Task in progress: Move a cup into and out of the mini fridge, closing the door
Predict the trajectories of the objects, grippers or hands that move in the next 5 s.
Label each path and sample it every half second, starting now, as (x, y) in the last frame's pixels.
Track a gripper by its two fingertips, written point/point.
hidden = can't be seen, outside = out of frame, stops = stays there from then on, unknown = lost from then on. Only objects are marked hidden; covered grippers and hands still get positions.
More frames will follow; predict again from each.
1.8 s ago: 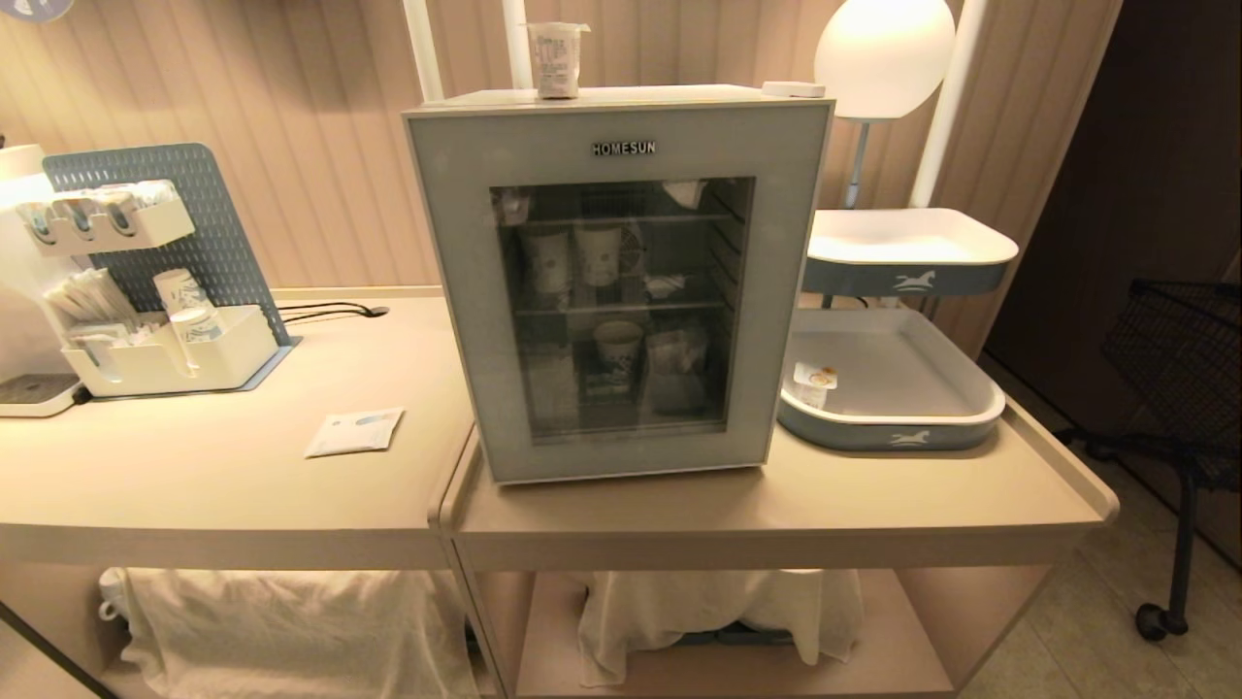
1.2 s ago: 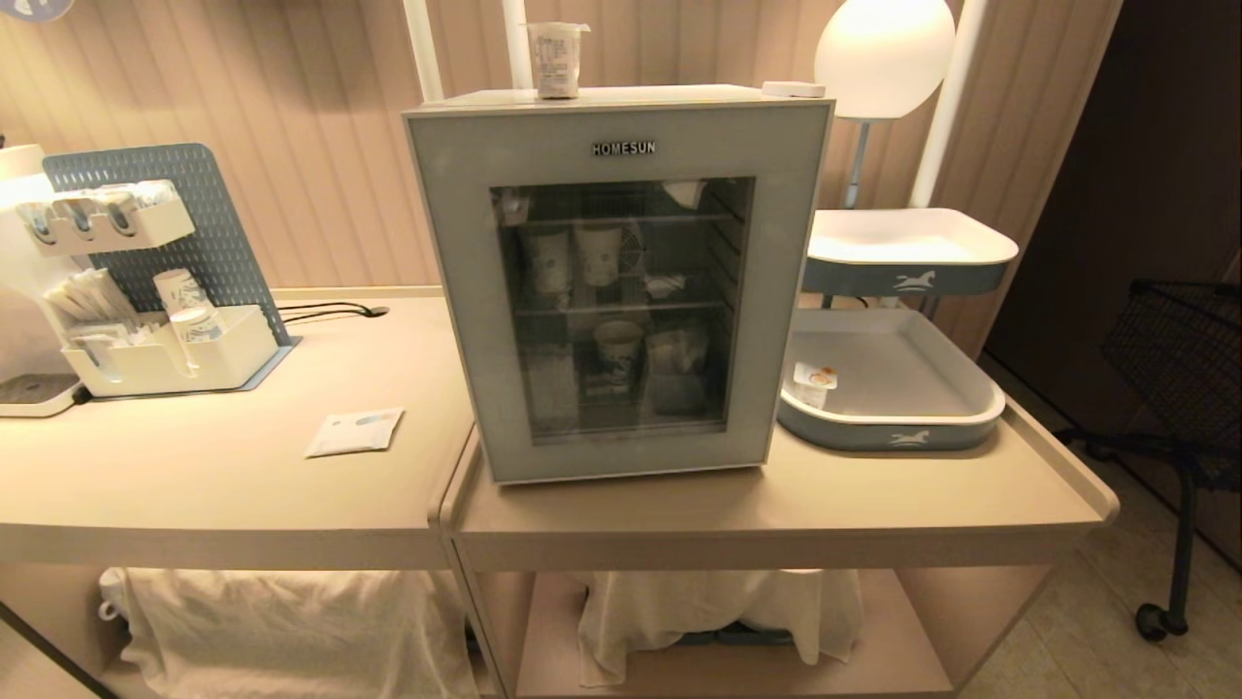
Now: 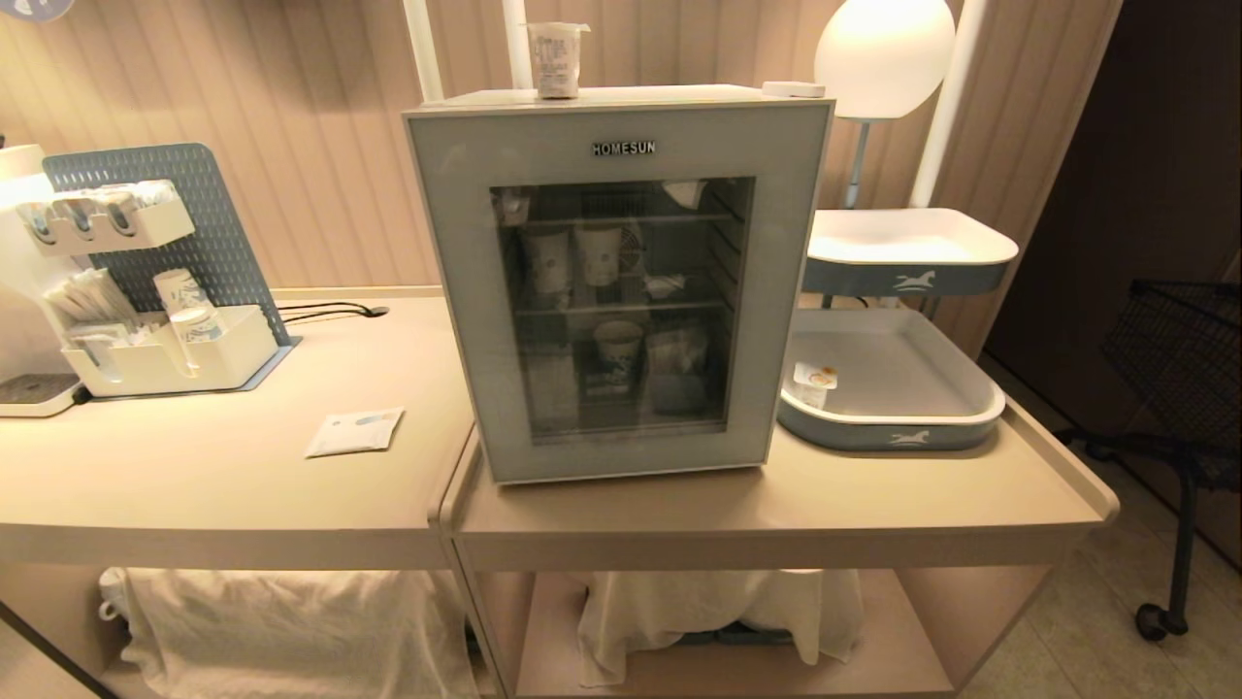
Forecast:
mini fridge glass door: (625, 303) (625, 303) (627, 322) (628, 342) (629, 346) (629, 346) (629, 346) (629, 346) (629, 346) (629, 346) (629, 365)
robot's left gripper: outside outside outside outside outside outside (242, 385)/(245, 384) (379, 373)/(389, 365) (408, 368)/(410, 376) (431, 383)/(434, 409) (412, 397)/(404, 427)

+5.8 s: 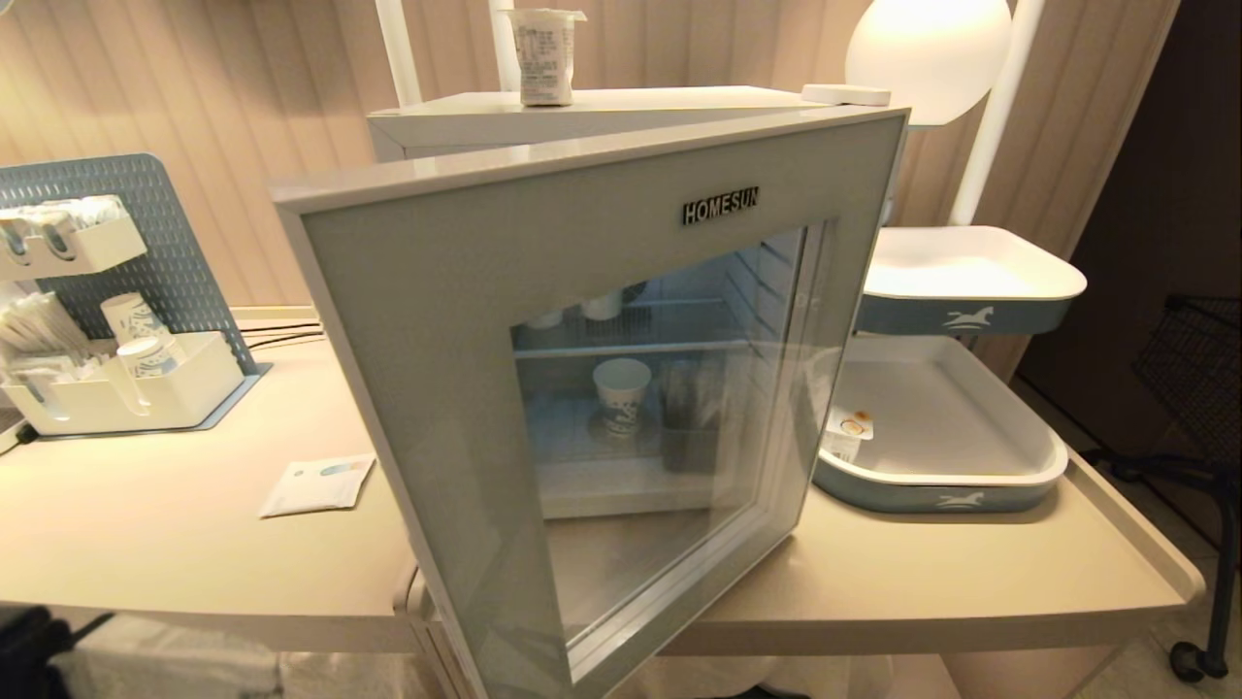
mini fridge glass door: (629, 398) (635, 404) (638, 408) (704, 433) (888, 472) (986, 462) stops
robot's left gripper: (282, 636)/outside (243, 546)/(177, 649) (384, 473)/(384, 473) (519, 570)/(519, 573) (548, 639)/(548, 644) (547, 638)/(547, 644) (353, 428)/(354, 430) outside outside outside outside

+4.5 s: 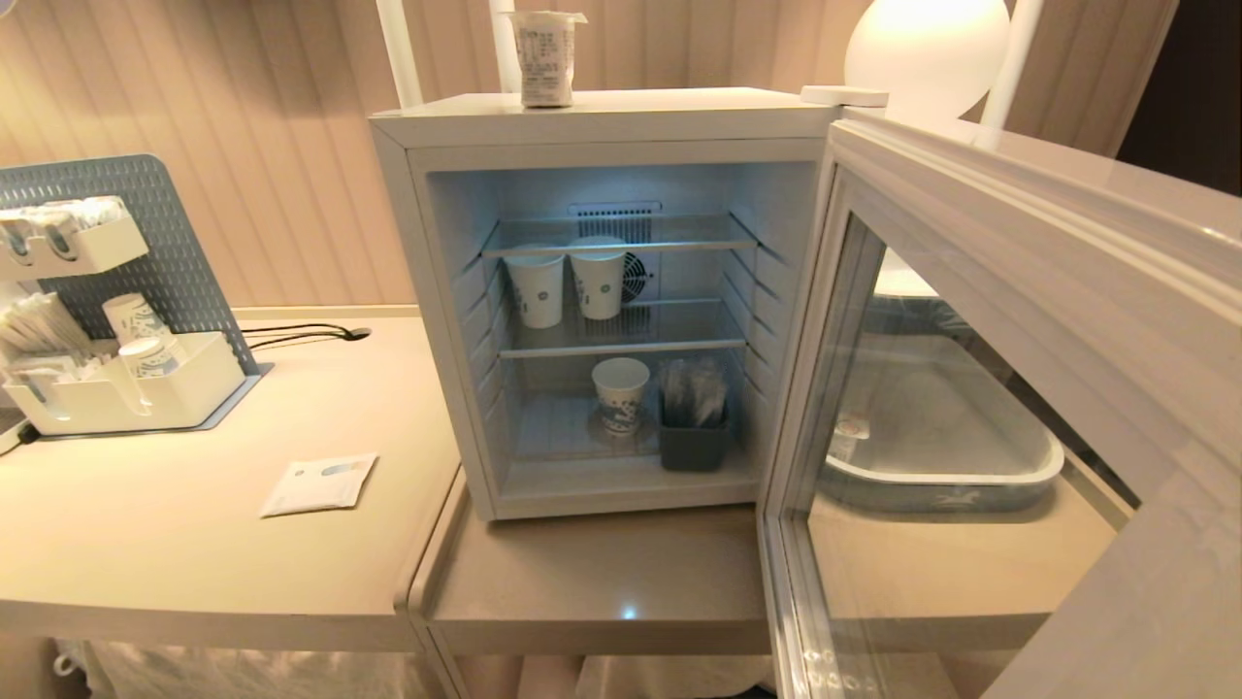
white yogurt cup: (545, 58) (545, 58) (548, 59) (555, 60) (603, 59) (660, 58) (738, 56) (823, 55) (892, 56) (960, 52) (1028, 47)
mini fridge glass door: (986, 458) (986, 458) (961, 443) (899, 406) (926, 390) (976, 381) (1057, 369) (1125, 369) (1175, 377) (1200, 436) (1225, 495)

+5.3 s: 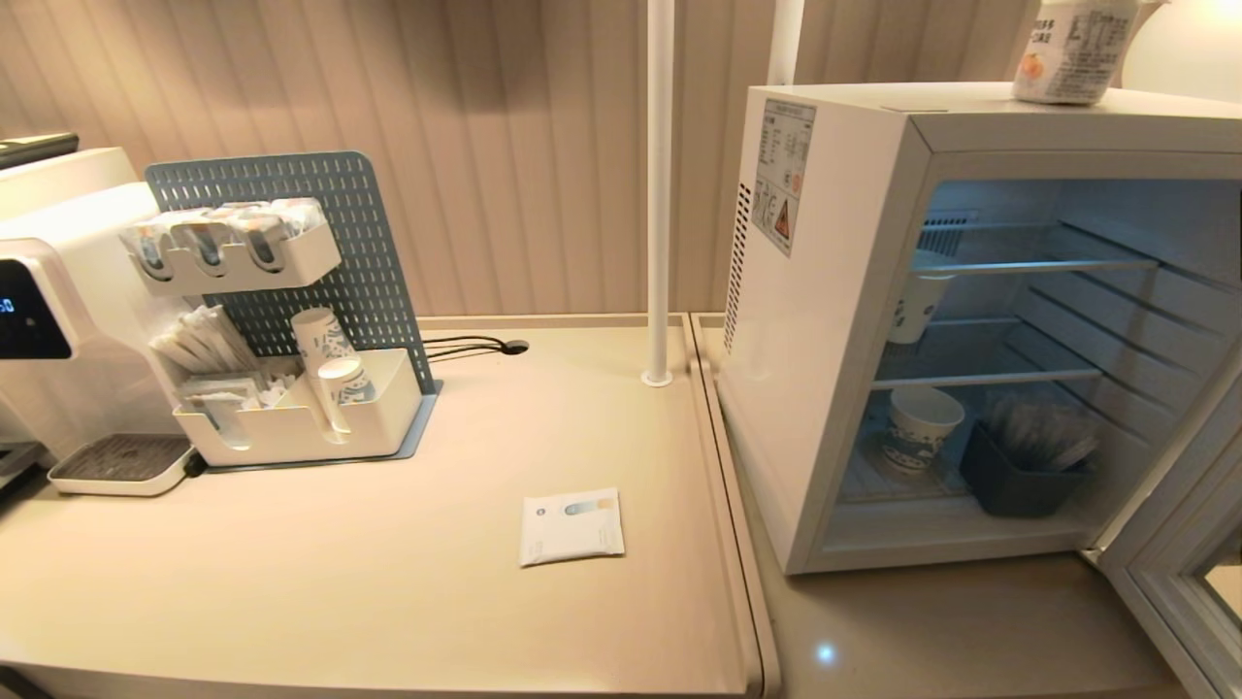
white yogurt cup: (1073, 45) (1066, 48) (1063, 49) (1063, 49) (1063, 49) (1063, 49) (1049, 46) (1061, 44) (1147, 49) hidden hidden
robot's right gripper: outside outside outside (1092, 134)/(1130, 145) (1147, 57)/(1208, 85) (1052, 25)/(1138, 52) (972, 23)/(1061, 46) (982, 49)/(1029, 59) (1066, 43)/(1097, 53) outside outside

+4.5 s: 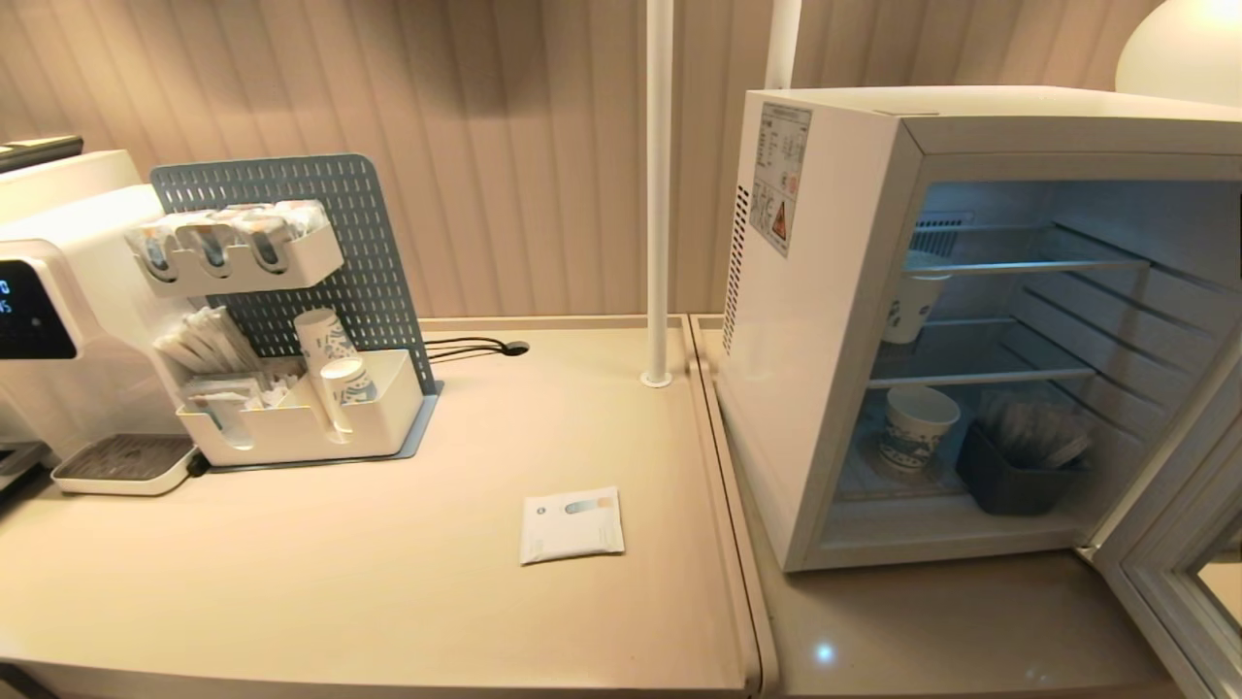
white yogurt cup: hidden hidden hidden (1240, 485) (1172, 462) (1069, 411) (1052, 363) (1023, 361) (1008, 350) (999, 343) (996, 340)
robot's right gripper: outside outside outside (1183, 451)/(1214, 448) (1093, 437)/(1126, 437) (1019, 384)/(1052, 390) (1002, 339)/(1036, 343) (975, 340)/(1007, 343) (964, 336)/(995, 339) (952, 339)/(982, 342) (939, 348)/(987, 353)

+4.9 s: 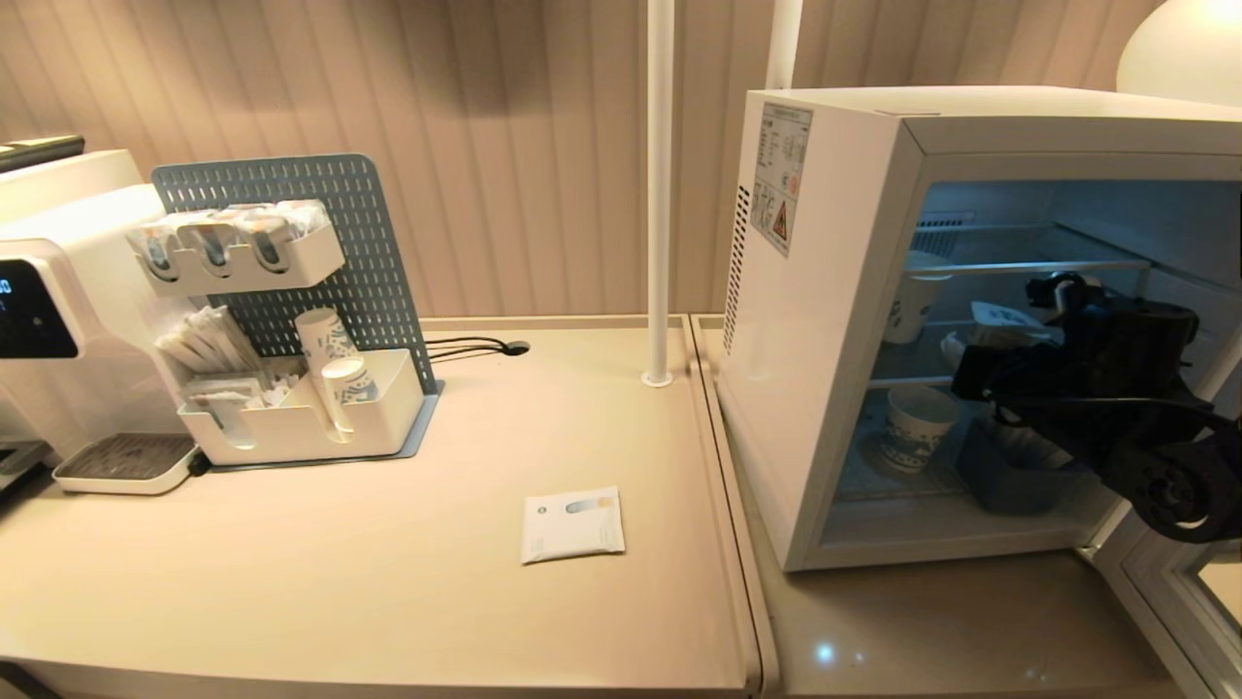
mini fridge glass door: (1240, 534) (1240, 534) (1240, 534) (1240, 534) (1240, 534) (1240, 534) (1240, 534) (1240, 534) (1240, 534) (1240, 523) (1240, 509)
robot's right gripper: (942, 348)/(984, 353) (937, 346)/(1007, 353) (968, 349)/(1059, 358) (1007, 368)/(1114, 376) (1153, 432)/(1194, 434) outside outside outside outside outside outside

